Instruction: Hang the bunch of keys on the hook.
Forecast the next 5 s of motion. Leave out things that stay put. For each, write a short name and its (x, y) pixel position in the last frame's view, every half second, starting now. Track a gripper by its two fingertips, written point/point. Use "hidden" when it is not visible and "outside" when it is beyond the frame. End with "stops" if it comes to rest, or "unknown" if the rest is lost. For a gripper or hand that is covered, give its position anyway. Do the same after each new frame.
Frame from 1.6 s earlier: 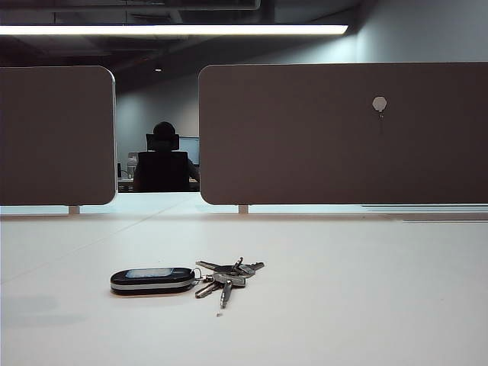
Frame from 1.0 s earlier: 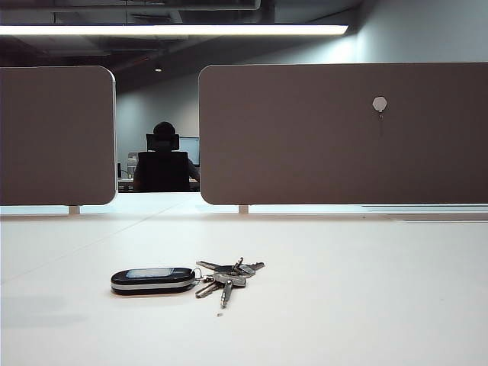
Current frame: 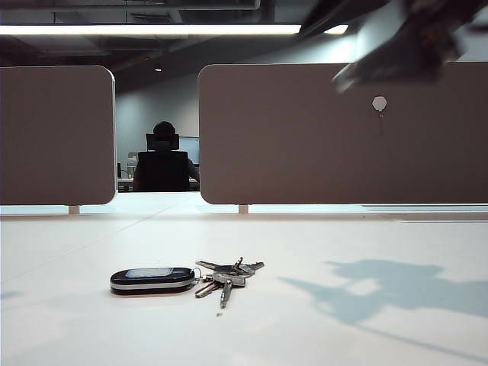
bunch of keys with black fob: (183, 281) (183, 281) (183, 281) (181, 281) (212, 222) (265, 129) (319, 77) (382, 96) (384, 114) (379, 128) (377, 145)
robot's left gripper: outside (58, 77)/(100, 53) (94, 129)/(136, 119) (89, 132)/(129, 126) (86, 132)/(126, 128) (124, 77)/(171, 58) outside (261, 44)/(301, 31) (265, 60)/(305, 50) stops
robot's right gripper: (295, 38)/(341, 80) (236, 176)/(290, 206) (227, 232)/(287, 258) (227, 269)/(248, 278) (227, 257)/(230, 259) (262, 55)/(265, 58) outside (384, 50)/(386, 51) (379, 89)/(381, 89) (378, 110)/(379, 109) (380, 124)/(382, 124)

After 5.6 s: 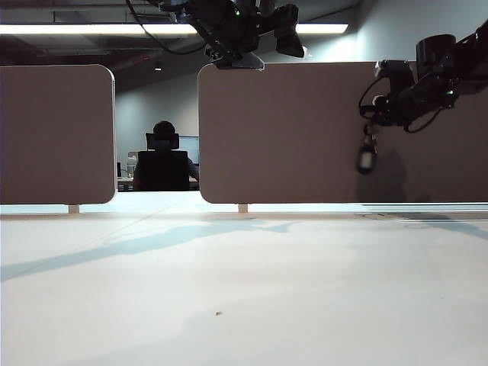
bunch of keys with black fob: (368, 151) (399, 136) (397, 143) (382, 135) (379, 138) (375, 140) (369, 131) (379, 139) (390, 143) (389, 146) (387, 149)
robot's right gripper: (371, 120)/(373, 120) (388, 112)/(390, 112) (383, 118)/(385, 118) (375, 84)/(377, 84) (375, 108)/(376, 108) (375, 112)/(377, 111) (369, 95)/(371, 95) (378, 118)/(379, 118) (382, 120)/(384, 120) (380, 116)/(382, 116) (370, 117)/(372, 117)

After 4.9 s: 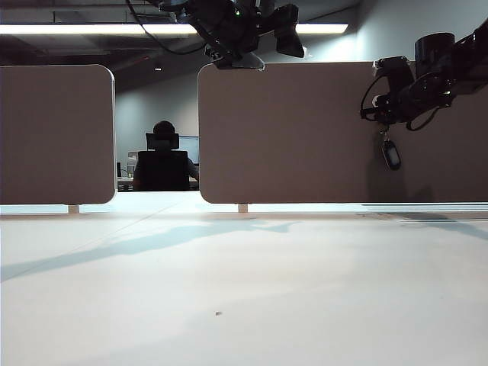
bunch of keys with black fob: (389, 148) (381, 153) (384, 152) (377, 150) (377, 151) (380, 152) stops
robot's left gripper: (265, 61)/(305, 51) (265, 61)/(305, 51) (265, 61)/(305, 51) (265, 61)/(305, 51) (265, 61)/(305, 51) (265, 61)/(305, 50) (286, 84)/(320, 62) outside outside outside outside
robot's right gripper: (371, 117)/(373, 117) (369, 125)/(372, 124) (355, 131)/(380, 127) (363, 116)/(387, 112) (371, 38)/(380, 38) outside outside outside outside outside outside

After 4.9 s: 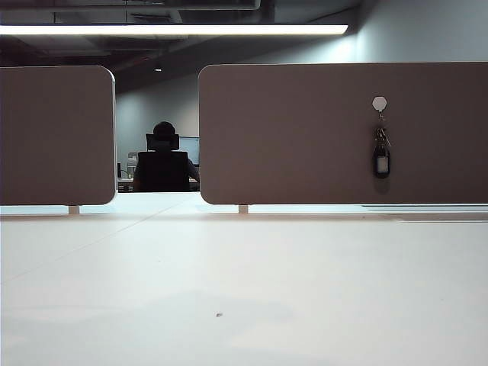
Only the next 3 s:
robot's left gripper: outside (10, 168)/(13, 166) (14, 164)/(18, 162) outside outside outside outside

